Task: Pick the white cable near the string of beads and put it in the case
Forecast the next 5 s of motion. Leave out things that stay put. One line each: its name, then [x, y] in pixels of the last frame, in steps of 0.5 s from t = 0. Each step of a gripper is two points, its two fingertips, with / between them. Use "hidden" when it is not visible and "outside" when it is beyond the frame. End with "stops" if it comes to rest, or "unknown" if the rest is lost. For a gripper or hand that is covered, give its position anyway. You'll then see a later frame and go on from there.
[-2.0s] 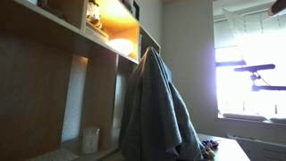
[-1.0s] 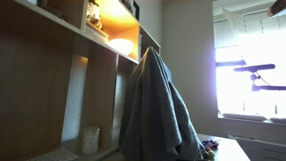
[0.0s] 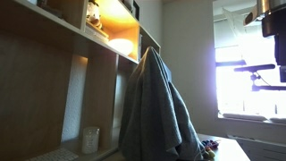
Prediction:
gripper: outside [278, 81]/[271, 83] [279, 81]/[272, 83] [267, 90]/[257, 93] [247, 100]/[234, 105] [233, 106]/[218, 110] [225, 107]/[208, 110] [230, 112]/[212, 116] [229, 120]/[215, 124] [230, 124]/[220, 130] [228, 126]/[222, 132]

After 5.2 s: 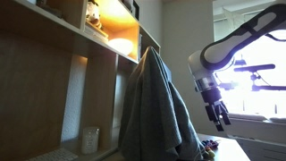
gripper: [228, 125]/[221, 131] [221, 126]/[216, 131] [216, 128]/[211, 134] [216, 129]/[212, 134] [219, 137]/[215, 144] [218, 142]/[214, 150] [215, 145]/[211, 152] stops

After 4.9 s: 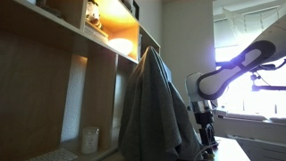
gripper: [214, 146]/[211, 154] [215, 148]/[212, 156] [218, 155]/outside [219, 156]/outside [218, 156]/outside [213, 155]/outside [212, 155]/outside [212, 155]/outside [212, 155]/outside [211, 154]/outside [209, 152]/outside

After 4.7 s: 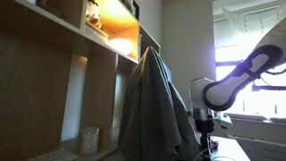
gripper: [210, 154]/outside [210, 151]/outside [211, 149]/[210, 159] [212, 147]/[212, 157] [219, 151]/outside [222, 153]/outside [223, 155]/outside [223, 159]/outside stops

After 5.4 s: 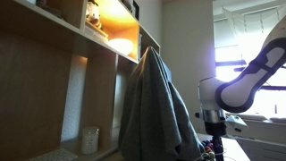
white cable: [217, 157] [216, 157] [215, 154] [214, 151] [213, 146] [213, 149] [213, 154] stops
gripper: outside outside outside [209, 156]/[209, 156] [206, 148]/[206, 148] [207, 149]/[207, 150] [211, 159]/[211, 159] stops

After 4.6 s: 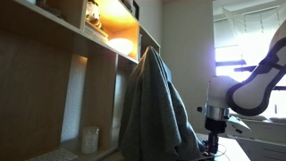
white cable: [213, 156] [213, 156] [214, 155] [223, 153] [231, 153] [237, 154] [241, 155] [242, 159] [243, 159] stops
gripper: [211, 159]/[211, 159] [210, 159]/[210, 159] [207, 154]/[207, 155] [215, 150]/[215, 150] [224, 148]/[225, 148] [228, 145]/[228, 146] [228, 145]/[229, 146] [232, 153]/[233, 154] outside stops

